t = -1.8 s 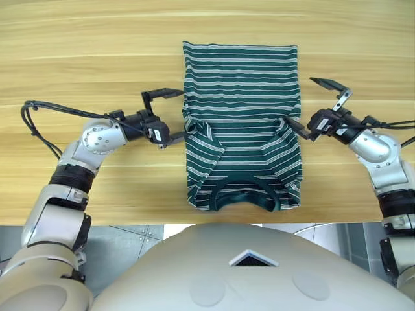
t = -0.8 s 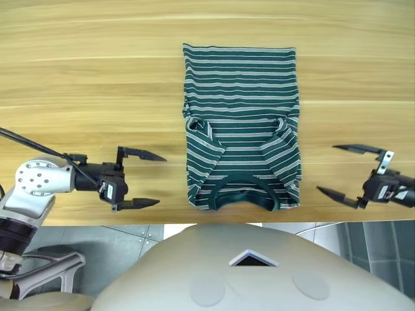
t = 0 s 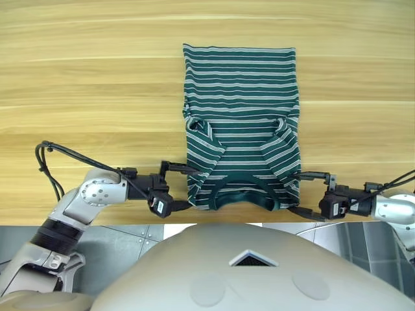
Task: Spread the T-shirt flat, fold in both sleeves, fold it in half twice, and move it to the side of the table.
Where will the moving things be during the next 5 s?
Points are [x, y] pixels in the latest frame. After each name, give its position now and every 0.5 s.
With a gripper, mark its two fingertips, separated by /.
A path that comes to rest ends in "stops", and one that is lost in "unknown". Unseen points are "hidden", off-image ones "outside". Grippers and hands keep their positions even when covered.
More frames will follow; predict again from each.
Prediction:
green striped T-shirt: [242, 127] [240, 130] [239, 133] [237, 137] [237, 124] [238, 106] [239, 95] [238, 92] [238, 91] [236, 101] [233, 120]
left gripper: [202, 172]/[194, 203] [198, 183]/[192, 203] [193, 193]/[191, 202] [192, 194]/[191, 198] [197, 149]/[195, 153] [196, 81]/[196, 85] [195, 51]/[196, 54] [195, 59]/[197, 63] [162, 37]/[177, 42] [141, 19]/[164, 26] [142, 22]/[165, 30]
right gripper: [289, 176]/[285, 207] [287, 184]/[285, 204] [285, 192]/[284, 201] [287, 198]/[287, 201] [294, 149]/[293, 153] [295, 91]/[294, 95] [288, 69]/[287, 72] [281, 66]/[279, 70] [302, 44]/[283, 56] [299, 42]/[273, 66] [266, 65]/[248, 98]

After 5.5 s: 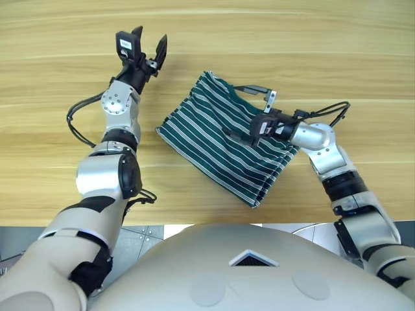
green striped T-shirt: [230, 139] [226, 132] [223, 125] stops
left gripper: [143, 26]/[167, 34] [148, 28]/[172, 38] [153, 31]/[176, 41] [160, 59]/[178, 78] [168, 104]/[176, 137] [173, 165]/[168, 188] [182, 157]/[179, 179] [185, 162]/[182, 177] [185, 170]/[184, 174] [188, 171]/[185, 179] [176, 157]/[175, 169]
right gripper: [233, 87]/[223, 130] [237, 88]/[218, 126] [241, 89]/[213, 121] [266, 100]/[240, 134] [306, 117]/[287, 159] [274, 166]/[271, 204] [256, 158]/[253, 194] [248, 159]/[247, 184] [243, 171]/[243, 178] [241, 172]/[241, 176] [241, 171]/[241, 175]

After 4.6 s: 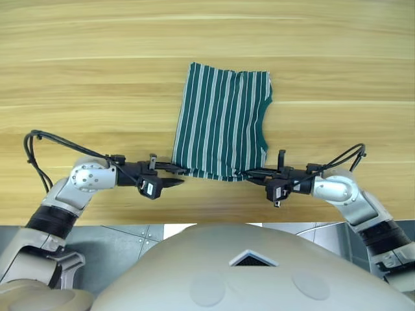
green striped T-shirt: [222, 124] [222, 123] [222, 123] [222, 123] [222, 125] [230, 151] [235, 155] [235, 155] [235, 155] [235, 148] [235, 128]
left gripper: [188, 170]/[185, 181] [173, 154]/[172, 167] [178, 154]/[178, 167] [184, 160]/[182, 166] [184, 166]/[183, 169] [195, 198]/[194, 201] [194, 197]/[194, 201] [196, 193]/[195, 197] [198, 189]/[197, 193] [199, 168]/[198, 172] [196, 111]/[196, 115]
right gripper: [241, 172]/[241, 176] [241, 171]/[241, 175] [241, 171]/[241, 175] [241, 171]/[241, 175] [244, 172]/[244, 176] [261, 193]/[262, 197] [263, 189]/[264, 193] [267, 189]/[267, 193] [270, 189]/[270, 193] [274, 165]/[274, 169] [271, 112]/[270, 116]

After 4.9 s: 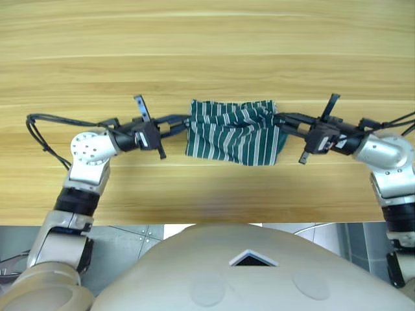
green striped T-shirt: [235, 132] [236, 116] [236, 108] [237, 97] [237, 91] [237, 91] [237, 91] [256, 87] [303, 76] [330, 73] [344, 76]
left gripper: [194, 117]/[194, 121] [205, 88]/[206, 91] [211, 78]/[212, 82] [207, 65]/[210, 67] [188, 38]/[191, 39] [172, 33]/[175, 35] [188, 70]/[189, 72] [189, 69]/[191, 71] [188, 67]/[190, 69] [177, 65]/[179, 66] [159, 63]/[161, 64]
right gripper: [272, 116]/[272, 120] [266, 98]/[265, 101] [268, 89]/[267, 93] [300, 58]/[280, 67] [313, 23]/[281, 43] [278, 11]/[253, 37] [236, 45]/[230, 58] [250, 68]/[249, 71] [302, 66]/[301, 68] [316, 64]/[314, 66] [306, 62]/[304, 63]

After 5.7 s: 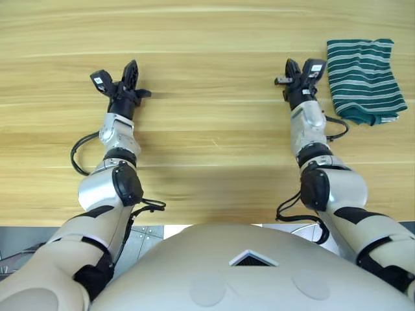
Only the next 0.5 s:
left gripper: [134, 60]/[136, 60] [126, 64]/[128, 64]

